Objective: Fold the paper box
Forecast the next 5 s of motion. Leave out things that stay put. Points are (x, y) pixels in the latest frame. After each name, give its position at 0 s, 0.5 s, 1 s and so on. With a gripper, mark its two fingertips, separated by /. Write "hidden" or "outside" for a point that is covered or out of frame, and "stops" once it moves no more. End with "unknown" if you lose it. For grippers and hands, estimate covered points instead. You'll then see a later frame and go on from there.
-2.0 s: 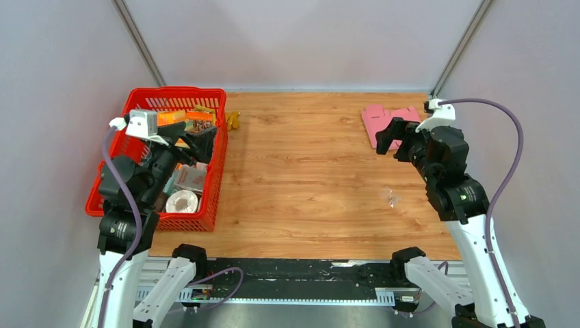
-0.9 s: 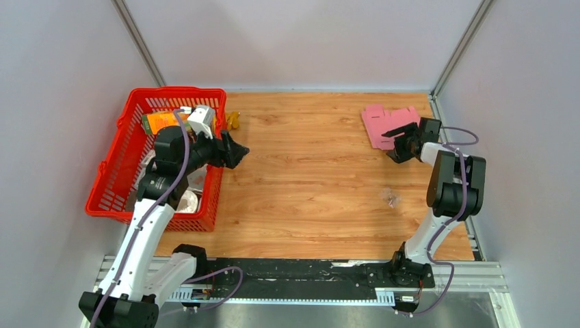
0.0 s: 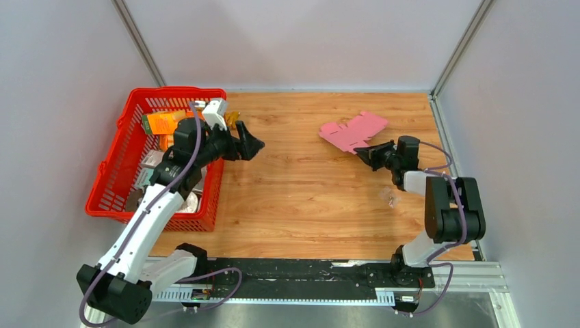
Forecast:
pink paper box: (353, 132) (307, 138) (297, 132) (297, 137) (297, 139) (295, 148) (304, 162) (310, 172) (311, 178) (315, 172) (312, 167)
robot's left gripper: (243, 142)/(263, 143) (263, 145)/(278, 138) (272, 153)/(283, 144) (276, 148)/(276, 148) (271, 151)/(271, 151) (273, 147)/(273, 147) (282, 166)/(282, 166) (286, 170)/(286, 170) (276, 163)/(287, 171) (275, 157)/(287, 163) (281, 160)/(291, 165)
robot's right gripper: (356, 148)/(356, 148) (312, 155)/(312, 155) (299, 152)/(299, 152) (298, 159)/(297, 162) (311, 160)/(330, 161) (327, 162)/(344, 154) (320, 147)/(335, 135) (310, 146)/(316, 138) (319, 149)/(319, 149) (334, 149)/(334, 149) (336, 142)/(336, 142)

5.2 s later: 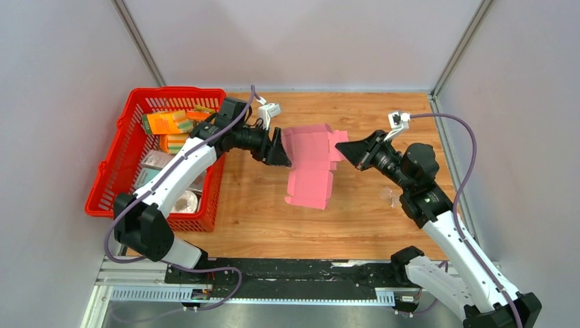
pink paper box: (311, 165) (312, 163) (306, 169) (298, 177) (297, 188) stops
robot's left gripper: (282, 159)/(291, 164) (280, 155)/(287, 158) (285, 155)/(285, 155) (285, 170)/(285, 170) (284, 175)/(284, 175) (286, 179)/(286, 179) (286, 179)/(286, 179) (269, 169)/(279, 177) (287, 144)/(287, 144) (293, 153)/(293, 153) (303, 163)/(303, 163)
robot's right gripper: (337, 144)/(337, 144) (342, 143)/(342, 143) (338, 152)/(344, 152) (317, 151)/(337, 142) (304, 167)/(311, 156) (303, 170)/(309, 158) (301, 170)/(303, 165) (301, 168)/(301, 168) stops

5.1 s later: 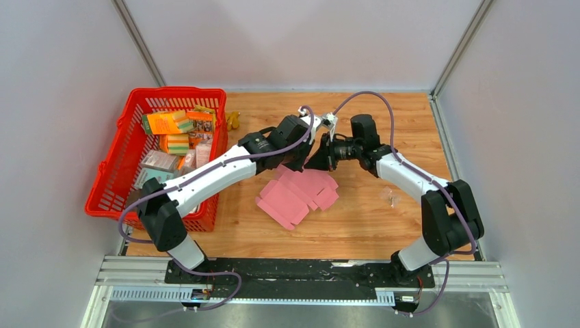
pink paper box: (297, 191) (296, 189) (295, 189) (298, 191) (304, 194) (308, 198) (309, 200) (309, 199) stops
robot's left gripper: (303, 163)/(303, 163) (266, 177)/(267, 178) (265, 172)/(265, 172) (277, 177)/(277, 177) (282, 183)/(284, 183) (272, 170)/(282, 172) (294, 159)/(300, 162) (292, 169)/(295, 170) (294, 167)/(294, 167) (292, 171)/(292, 171) (287, 169)/(287, 169)
robot's right gripper: (304, 165)/(304, 165) (303, 164)/(303, 164) (303, 164)/(303, 164) (303, 164)/(303, 164) (304, 164)/(304, 164) (302, 171)/(302, 171) (304, 173)/(304, 173) (303, 173)/(303, 173) (303, 173)/(305, 170) (315, 160)/(332, 164) (314, 161)/(322, 178)

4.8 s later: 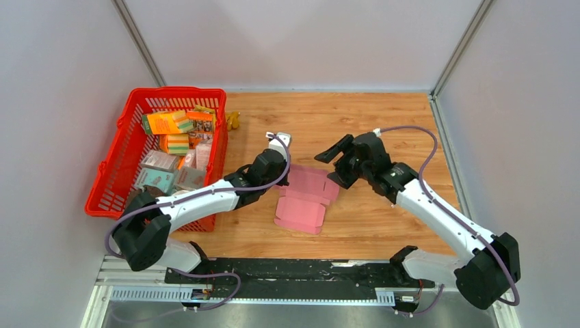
pink paper box: (305, 197) (305, 197) (305, 197) (306, 196) (309, 191) (314, 183) (317, 171) stops
robot's left gripper: (289, 169)/(289, 169) (288, 170)/(288, 170) (288, 170)/(288, 170) (288, 171)/(288, 171) (278, 172)/(287, 175) (260, 184)/(267, 186) (267, 187)/(271, 189) (285, 173)/(290, 175) (296, 171)/(300, 172) (300, 167)/(304, 168) (275, 176)/(286, 179)
robot's right gripper: (316, 157)/(328, 174) (313, 166)/(317, 179) (311, 165)/(313, 174) (309, 168)/(310, 172) (305, 164)/(305, 164) (310, 157)/(310, 157) (309, 151)/(309, 151) stops

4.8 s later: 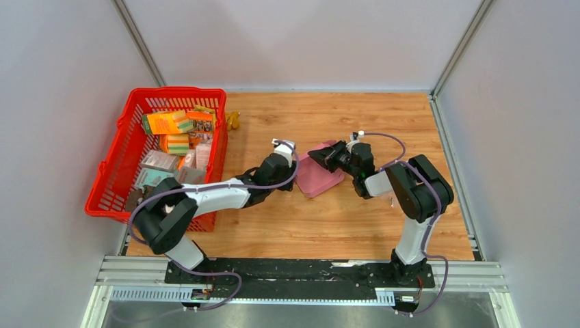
pink paper box: (320, 169) (320, 170) (322, 169) (325, 169) (325, 169) (324, 169) (316, 173) (313, 173) (312, 172) (310, 173) (307, 174)
robot's left gripper: (285, 175)/(294, 177) (279, 173)/(284, 174) (290, 168)/(295, 170) (294, 174)/(302, 177) (295, 172)/(305, 175) (295, 168)/(303, 170) (289, 163)/(296, 165) (289, 160)/(289, 160) (289, 159)/(289, 159) (288, 161)/(293, 162) (280, 174)/(290, 175)

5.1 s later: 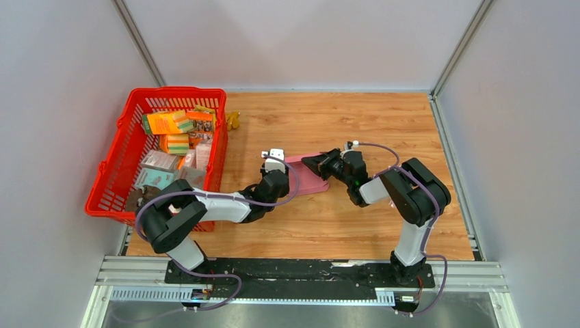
robot's left gripper: (278, 174)/(286, 175) (283, 165)/(289, 165) (285, 161)/(285, 161) (280, 170)/(285, 170) (283, 167)/(288, 168) (282, 164)/(282, 164) (280, 170)/(280, 170) (278, 173)/(278, 173) stops
robot's right gripper: (303, 159)/(303, 159) (303, 159)/(303, 159) (303, 158)/(303, 158) (303, 158)/(303, 158) (303, 158)/(303, 158) (302, 159)/(302, 159) (302, 165)/(304, 170) (315, 160)/(329, 164) (311, 164)/(318, 166) (313, 162)/(313, 162) (323, 164)/(326, 166)

